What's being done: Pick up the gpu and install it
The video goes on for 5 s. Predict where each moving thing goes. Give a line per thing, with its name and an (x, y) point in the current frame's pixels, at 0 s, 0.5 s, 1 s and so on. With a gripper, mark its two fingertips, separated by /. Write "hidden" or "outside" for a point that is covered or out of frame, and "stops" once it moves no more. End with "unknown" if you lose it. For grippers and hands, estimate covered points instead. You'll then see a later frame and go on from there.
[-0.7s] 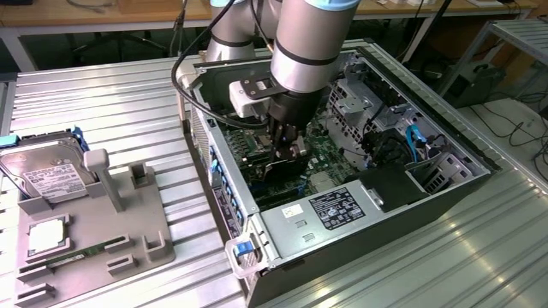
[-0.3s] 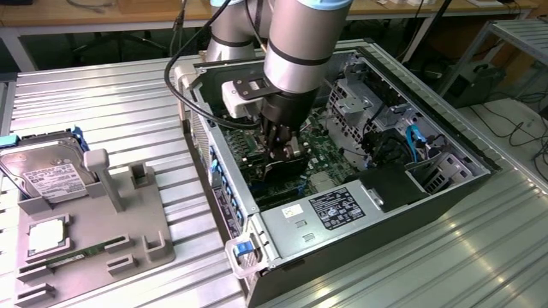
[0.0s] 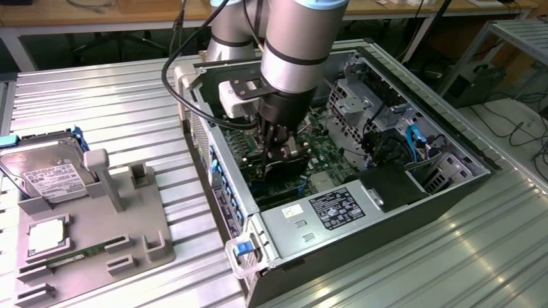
gripper: (268, 159)/(268, 159) (265, 159)/(265, 159) (259, 161)/(259, 161) (257, 162)/(257, 162) (256, 162)/(256, 162) (255, 163)/(255, 163) (254, 166)/(255, 166) (254, 168)/(254, 168) (254, 166)/(254, 166) (255, 161)/(255, 161) (257, 160)/(257, 161)

